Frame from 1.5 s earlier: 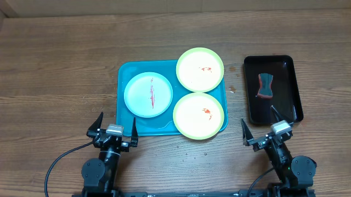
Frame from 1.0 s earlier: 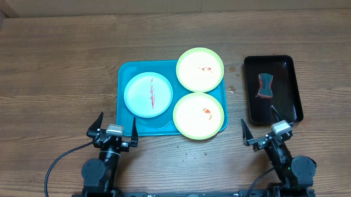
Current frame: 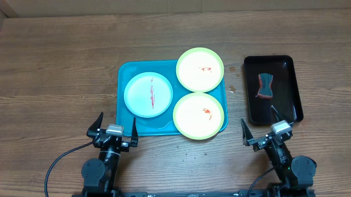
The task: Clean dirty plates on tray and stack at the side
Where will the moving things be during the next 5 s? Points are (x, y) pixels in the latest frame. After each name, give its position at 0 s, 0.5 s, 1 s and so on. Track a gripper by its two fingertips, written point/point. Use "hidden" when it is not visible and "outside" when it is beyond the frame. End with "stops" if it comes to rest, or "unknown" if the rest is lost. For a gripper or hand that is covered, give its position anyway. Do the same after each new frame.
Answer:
robot's left gripper: (103, 113)/(133, 118) (103, 113)/(133, 117) (101, 108)/(133, 114) (98, 80)/(130, 86) (117, 76)/(144, 79) (126, 83)/(140, 83) (125, 93)/(133, 94) (122, 92)/(132, 93) (120, 93)/(129, 94) (129, 95)/(129, 95) (129, 95)/(130, 95)
robot's right gripper: (241, 119)/(270, 108) (242, 118)/(272, 107) (248, 112)/(279, 103) (253, 79)/(285, 73) (254, 62)/(285, 64) (251, 68)/(280, 71) (251, 69)/(280, 71) (251, 69)/(280, 71) (251, 68)/(280, 71) (252, 68)/(279, 70) (265, 71)/(285, 75)

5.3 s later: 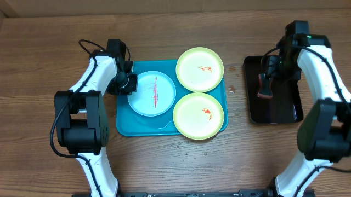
red and dark green sponge: (265, 86) (265, 86) (266, 86) (263, 85) (249, 71) (195, 66) (167, 82) (163, 90) (161, 94) (159, 104) (166, 89)
robot's right gripper: (267, 78)/(282, 80) (265, 83)/(274, 84) (266, 86)/(271, 87) (267, 92)/(267, 92) (260, 74)/(260, 74) (192, 65)/(192, 65) (165, 85)/(165, 85) (161, 89)/(161, 89) (159, 93)/(159, 93) (154, 111)/(154, 111) (169, 89)/(169, 89)

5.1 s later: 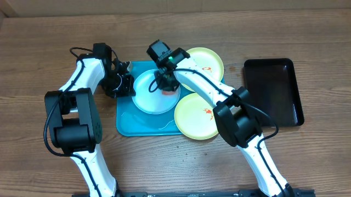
red and dark green sponge: (168, 85) (167, 88) (166, 90) (161, 93) (155, 95) (154, 89) (145, 90) (153, 89) (165, 88) (157, 92) (154, 100)
robot's right gripper: (168, 84)/(168, 84) (158, 86)/(158, 86) (163, 94)/(163, 94) (160, 87)/(160, 87) (151, 103)/(151, 103) (161, 85)/(161, 85) (144, 89)/(144, 89) (149, 89)/(149, 89) (172, 86)/(172, 86) (156, 92)/(156, 92) (150, 101)/(150, 101)

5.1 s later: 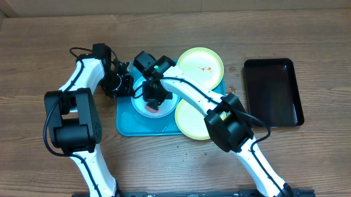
light blue plate: (155, 95) (156, 94) (155, 95) (155, 95) (157, 94) (157, 94) (154, 91) (141, 76) (132, 70) (125, 55) (126, 55)
red and dark green sponge: (153, 101) (171, 91) (157, 83) (149, 102) (165, 100) (171, 80) (172, 60) (202, 43) stops
robot's left gripper: (134, 95)/(134, 95) (134, 95)/(134, 95) (134, 95)/(134, 95) (134, 95)/(134, 95) (135, 94)/(135, 94) (135, 94)/(135, 94) (134, 95)/(134, 95) (110, 73)/(110, 73) (111, 67)/(111, 67) (110, 55)/(110, 55) (109, 54)/(109, 54)
robot's right gripper: (155, 101)/(155, 101) (177, 90)/(177, 90) (155, 83)/(155, 83) (149, 103)/(149, 103) (169, 98)/(169, 98) (177, 77)/(177, 77) (176, 59)/(176, 59) (206, 43)/(206, 43) stops

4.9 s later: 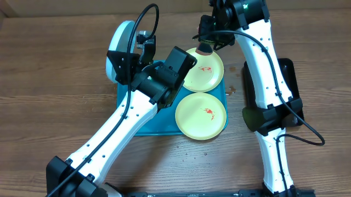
light blue plate: (122, 52) (144, 67) (130, 78) (96, 86) (85, 93) (87, 95) stops
robot's left gripper: (108, 54)/(108, 54) (126, 67)/(126, 67) (102, 81)/(102, 81) (64, 99)/(65, 99) (67, 108)/(67, 108) (68, 120)/(77, 111) (79, 74)/(97, 67) (160, 89)/(173, 89) (167, 115)/(176, 116) (170, 115)/(178, 116) (172, 111)/(176, 111)

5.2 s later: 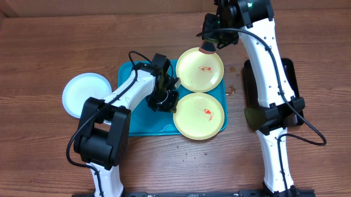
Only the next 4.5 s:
yellow-green plate: (199, 116) (182, 113) (151, 92) (142, 83) (142, 83) (141, 83) (141, 83) (144, 85) (149, 91) (150, 92)
red and dark green sponge: (208, 40) (208, 40) (208, 40) (208, 40) (208, 40) (208, 40) (208, 40) (208, 40) (205, 41) (186, 61)
robot's left gripper: (173, 111)/(174, 111) (158, 110)/(159, 110) (119, 76)/(137, 80) (118, 83)/(135, 81) (109, 83)/(121, 78) (117, 88)/(125, 85) (119, 95)/(125, 92) (123, 101)/(128, 99) (126, 99)/(127, 99) (125, 96)/(129, 95)
robot's right gripper: (210, 42)/(210, 42) (210, 42)/(210, 42) (210, 42)/(210, 42) (210, 42)/(210, 42) (210, 42)/(210, 42) (210, 42)/(210, 42) (210, 42)/(210, 42) (210, 42)/(210, 42) (208, 43)/(208, 43) (184, 63)/(184, 63)

